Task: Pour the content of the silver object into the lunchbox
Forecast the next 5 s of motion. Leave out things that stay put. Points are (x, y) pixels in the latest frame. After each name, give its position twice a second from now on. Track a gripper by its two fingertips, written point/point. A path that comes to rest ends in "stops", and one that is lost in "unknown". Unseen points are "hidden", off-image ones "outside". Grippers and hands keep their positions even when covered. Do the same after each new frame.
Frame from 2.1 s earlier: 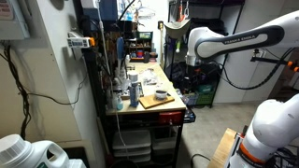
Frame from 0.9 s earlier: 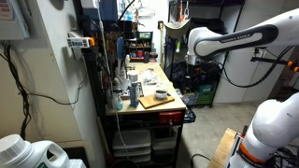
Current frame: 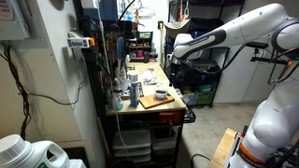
round silver tin: (161, 94) (161, 94) (161, 94) (161, 94) (161, 94) (161, 94) (161, 93) (159, 92) (160, 91) (160, 89) (159, 85)
gripper: (173, 81)/(171, 86) (171, 82)/(169, 86) (168, 85)/(165, 89) (163, 87)/(160, 89) (160, 90)/(157, 92) (159, 92)/(156, 93) (158, 93)/(157, 94) (157, 92)/(157, 93) (158, 92)/(158, 92) (159, 89)/(159, 89) (158, 84)/(158, 84)

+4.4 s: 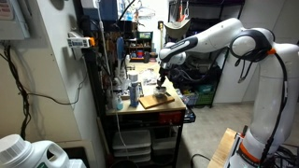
round silver tin: (161, 90) (159, 86) (157, 84) (155, 85) (157, 84) (157, 81) (157, 79) stops
gripper: (159, 89)/(159, 89) (159, 85)/(159, 85) (155, 84)/(154, 84) (153, 85)/(152, 85) (156, 81)/(156, 80) (157, 80)/(157, 79) (157, 75)/(157, 75) stops

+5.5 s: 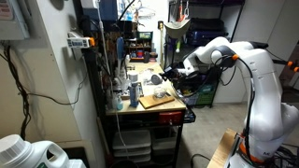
round silver tin: (157, 79) (152, 81) (152, 85) (152, 90) (152, 94) (152, 95) (152, 98) stops
gripper: (159, 76)/(159, 75) (154, 76)/(154, 76) (151, 81)/(151, 81) (151, 88)/(151, 88) (150, 93)/(150, 93) (149, 94)/(149, 94) (149, 97)/(149, 98) (151, 98)/(149, 98) (154, 94)/(147, 95) (166, 87)/(161, 90) (175, 77)/(171, 82)

